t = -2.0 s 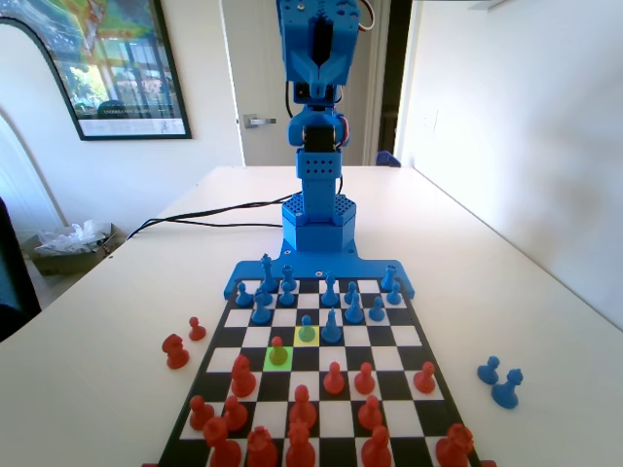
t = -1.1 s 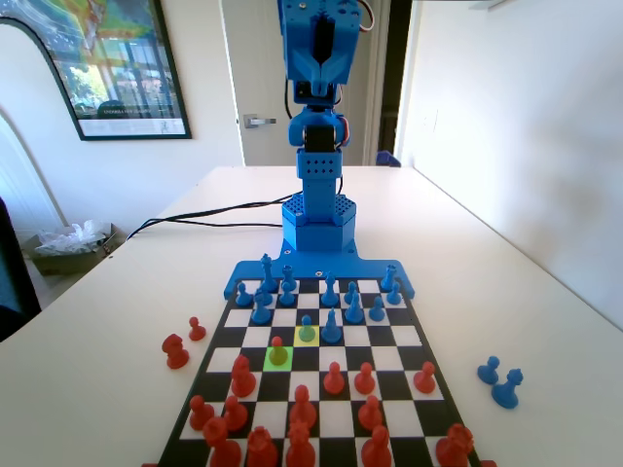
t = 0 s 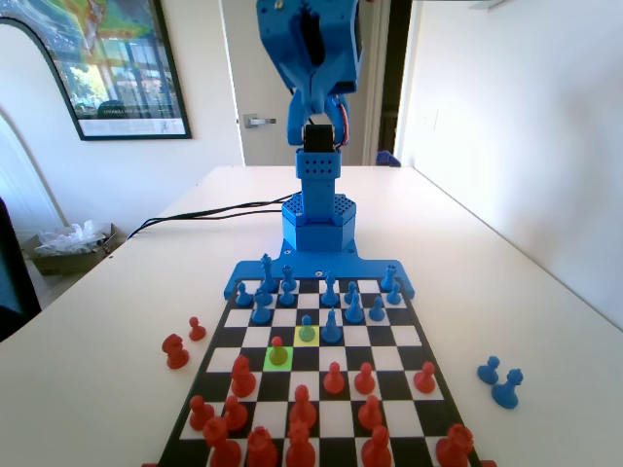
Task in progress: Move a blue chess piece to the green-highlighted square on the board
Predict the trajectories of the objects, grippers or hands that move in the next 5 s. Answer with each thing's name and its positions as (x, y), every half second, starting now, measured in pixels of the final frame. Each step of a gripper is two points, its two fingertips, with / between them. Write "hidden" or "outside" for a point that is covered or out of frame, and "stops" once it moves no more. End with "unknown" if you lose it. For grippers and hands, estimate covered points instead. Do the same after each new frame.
red chess pawn: (277, 352) (277, 352) (277, 352) (277, 352) (277, 352) (277, 352) (277, 352) (277, 352) (275, 346) (260, 316) (245, 285)
gripper: (315, 177)/(315, 177) (308, 244)/(307, 245) (301, 283)/(299, 286) (285, 337)/(282, 343) (285, 358)/(280, 368) (293, 358)/(288, 369) (285, 361)/(281, 372) (284, 365)/(280, 376) (283, 369)/(282, 372) (283, 348)/(281, 351) (253, 301)/(251, 303)

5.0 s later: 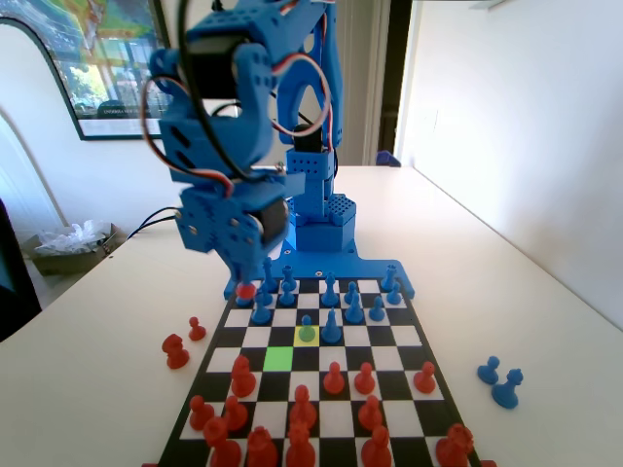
red chess pawn: (245, 285) (200, 269) (188, 277) (203, 297) (209, 304) (199, 310) (197, 314) (201, 314) stops
gripper: (253, 301)/(251, 303) (208, 273)/(205, 275) (191, 302)/(188, 304) (213, 314)/(210, 315) (214, 322)/(211, 324) (206, 327)/(203, 329) (205, 333)/(203, 335) (209, 333)/(199, 341) (214, 326)/(202, 334) (212, 301)/(201, 308) (246, 294)/(238, 300)

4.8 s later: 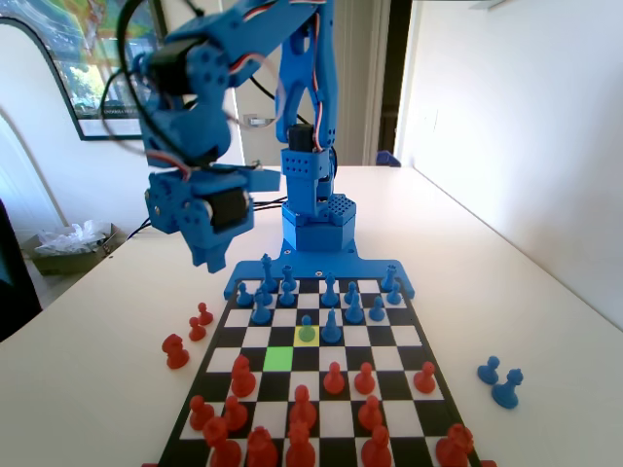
gripper: (222, 291)/(213, 296) (287, 299)/(281, 305) (306, 319)/(302, 325) (314, 326)/(311, 332) (314, 327)/(311, 333) (311, 329)/(309, 336) (311, 333)/(309, 341) (313, 338)/(310, 346) (313, 341)/(310, 349) (310, 341)/(308, 349) (309, 346)/(307, 354)

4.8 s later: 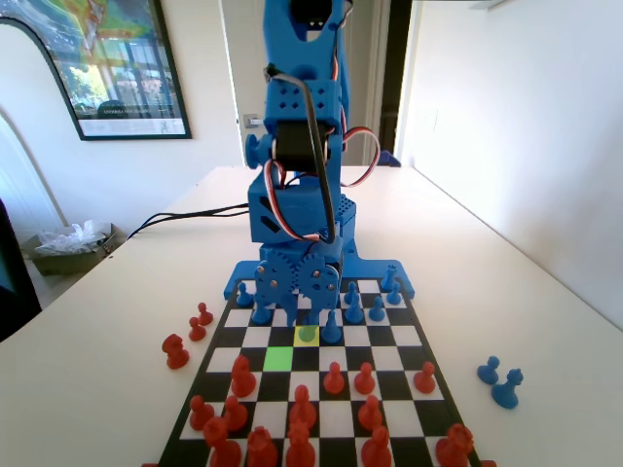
blue chess pawn: (307, 330) (298, 331) (289, 332) (283, 337) (280, 345) (277, 352) stops
gripper: (309, 345)/(307, 354) (308, 352)/(307, 355) (298, 349)/(296, 351) (289, 360)/(287, 363) (289, 364)/(287, 367) (282, 369)/(271, 389) (292, 355)/(284, 371) (290, 309)/(290, 309) (312, 222)/(311, 223) (325, 152)/(325, 152) (324, 150)/(324, 149)

